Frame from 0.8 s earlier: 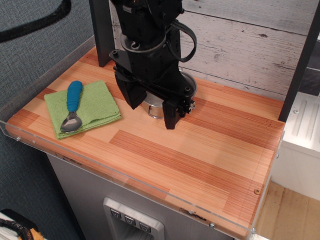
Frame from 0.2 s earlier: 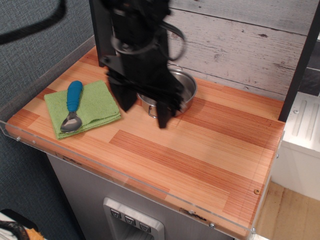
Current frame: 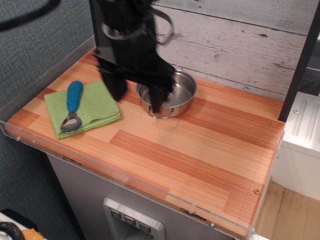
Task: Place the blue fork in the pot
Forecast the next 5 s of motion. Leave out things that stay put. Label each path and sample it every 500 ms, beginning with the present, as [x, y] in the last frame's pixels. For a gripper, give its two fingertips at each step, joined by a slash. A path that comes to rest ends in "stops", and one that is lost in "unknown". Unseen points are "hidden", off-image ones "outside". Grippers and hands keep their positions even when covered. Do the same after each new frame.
blue-handled spoon: [73, 106] [73, 106] [73, 106] [73, 106] [73, 106] [71, 107] [69, 108] [61, 93] [76, 77] [117, 62] [137, 65]
black robot gripper: [118, 100]/[155, 112] [82, 77]/[120, 78] [56, 76]/[93, 74] [50, 88]/[85, 87] [51, 97]/[83, 96] [56, 102]/[81, 102] [60, 104]/[78, 104] [52, 89]/[70, 89] [65, 72]/[84, 71] [103, 58]/[122, 56] [122, 60]/[140, 57]

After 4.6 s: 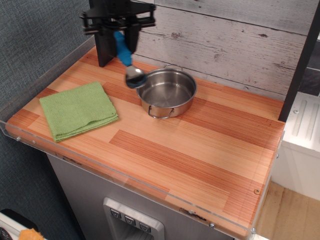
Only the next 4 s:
blue-handled spoon: [128, 60] [140, 66] [151, 72] [160, 77] [160, 79] stops
black robot gripper: [113, 56]/[131, 53] [124, 61]/[142, 58] [136, 66]/[153, 63] [144, 70]/[162, 66] [141, 70]/[165, 65] [136, 70]/[168, 64] [128, 65]/[166, 64] [134, 76]/[173, 80] [153, 90]/[192, 102]

